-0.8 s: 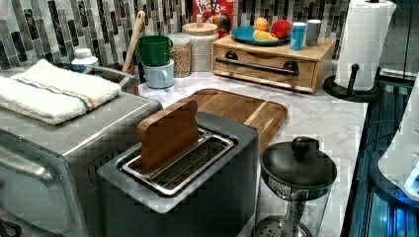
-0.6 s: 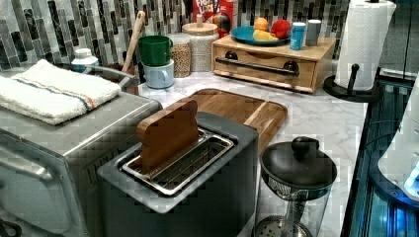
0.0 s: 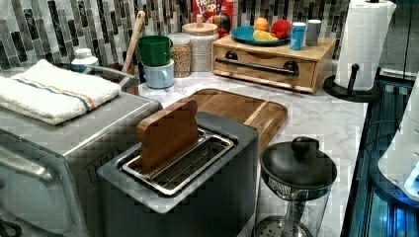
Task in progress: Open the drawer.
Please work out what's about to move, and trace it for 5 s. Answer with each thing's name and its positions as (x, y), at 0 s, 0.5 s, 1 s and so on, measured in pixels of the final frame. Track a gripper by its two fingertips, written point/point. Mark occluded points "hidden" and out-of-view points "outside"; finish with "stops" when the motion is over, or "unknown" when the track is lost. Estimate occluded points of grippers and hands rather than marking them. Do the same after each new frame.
robot gripper: (189, 14)/(219, 13) (195, 29)/(223, 28) (212, 34)/(234, 30) (230, 38)/(245, 32) (234, 38)/(246, 30) (240, 45)/(251, 37) (250, 63)/(261, 55) (250, 73)/(263, 64) (245, 75)/(259, 65) (244, 76)/(259, 65) (237, 79)/(253, 71)

